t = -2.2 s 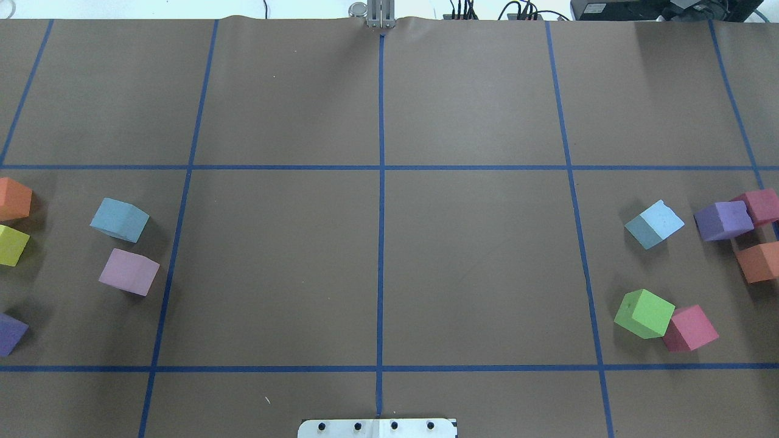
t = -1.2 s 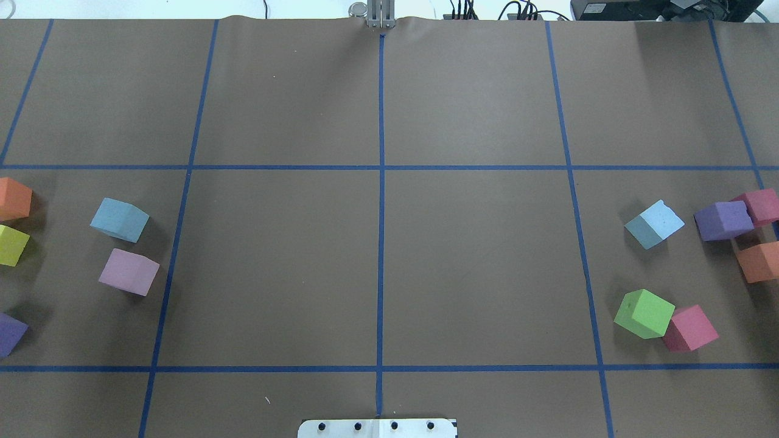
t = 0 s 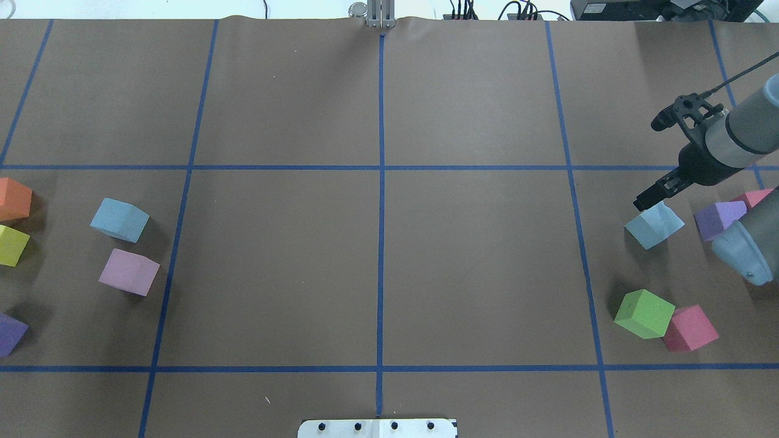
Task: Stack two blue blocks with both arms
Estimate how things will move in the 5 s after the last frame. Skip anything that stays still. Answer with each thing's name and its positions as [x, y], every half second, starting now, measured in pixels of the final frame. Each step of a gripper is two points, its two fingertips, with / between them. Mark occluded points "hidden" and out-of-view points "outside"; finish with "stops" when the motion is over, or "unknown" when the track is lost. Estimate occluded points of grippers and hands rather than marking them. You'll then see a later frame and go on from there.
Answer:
light blue block: [654, 225] [654, 225] [654, 225] [653, 226] [627, 219] [575, 203] [519, 190] [419, 215] [381, 234] [378, 241] [382, 242]
robot's right gripper: [637, 206]/[671, 185] [639, 213]/[672, 192] [635, 226]/[668, 206] [632, 237]/[664, 218] [636, 237]/[656, 225] [618, 205]/[640, 194] [507, 191]/[534, 188] [398, 216]/[426, 218] [363, 240]/[391, 242] [365, 246]/[393, 247] [368, 247]/[396, 247]

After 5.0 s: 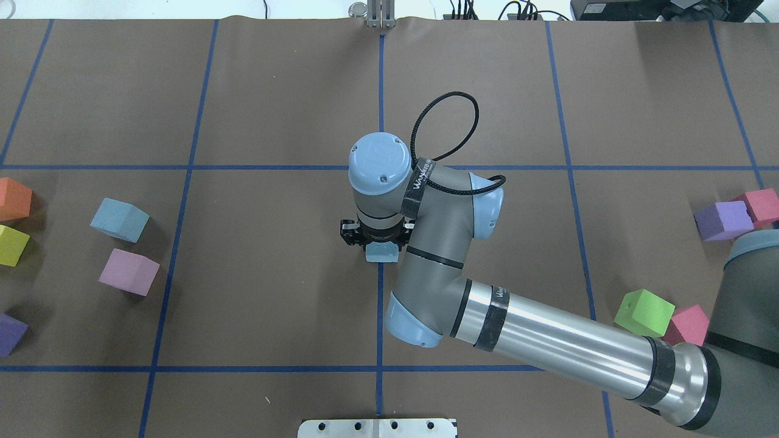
robot's left gripper: outside outside outside outside outside outside outside [37, 174]/[76, 186] [85, 202]/[123, 213] [95, 213]/[133, 226] [107, 217]/[144, 229]
robot's right gripper: [368, 247]/[396, 247] [358, 244]/[401, 243] [362, 204]/[411, 205] [459, 171]/[508, 167] [634, 162]/[683, 150] outside outside outside stops

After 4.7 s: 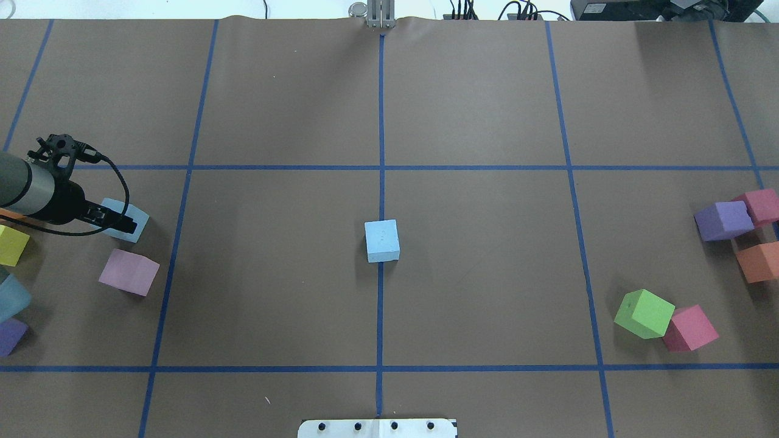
light blue block: [119, 220] [120, 220] [165, 215] [234, 208] [302, 200] [361, 212] [387, 219] [381, 223] stops
robot's left gripper: [99, 217]/[136, 229] [113, 219]/[149, 230] [127, 221]/[150, 229] [183, 192]/[208, 195] [292, 200]/[321, 198] [370, 220]/[400, 217] [373, 225]/[402, 222] [368, 228]/[397, 226] stops

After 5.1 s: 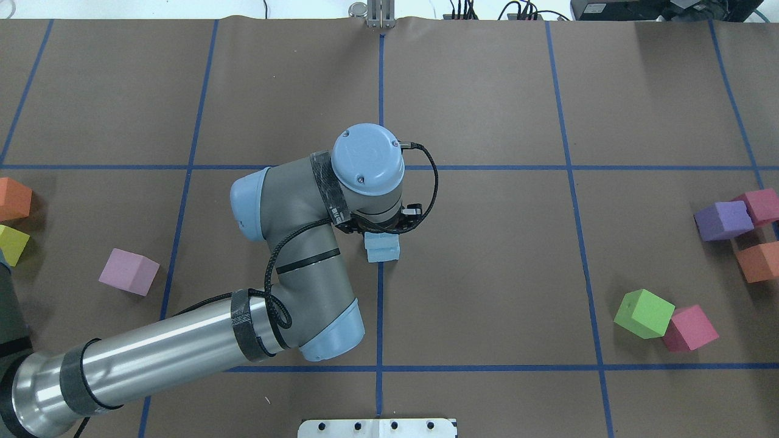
robot's left gripper: [369, 233]/[398, 232] [369, 235]/[398, 233] [365, 234]/[402, 233] [366, 230]/[415, 228] [344, 209]/[399, 204] [241, 182]/[293, 190] [70, 143]/[118, 160] outside outside outside outside

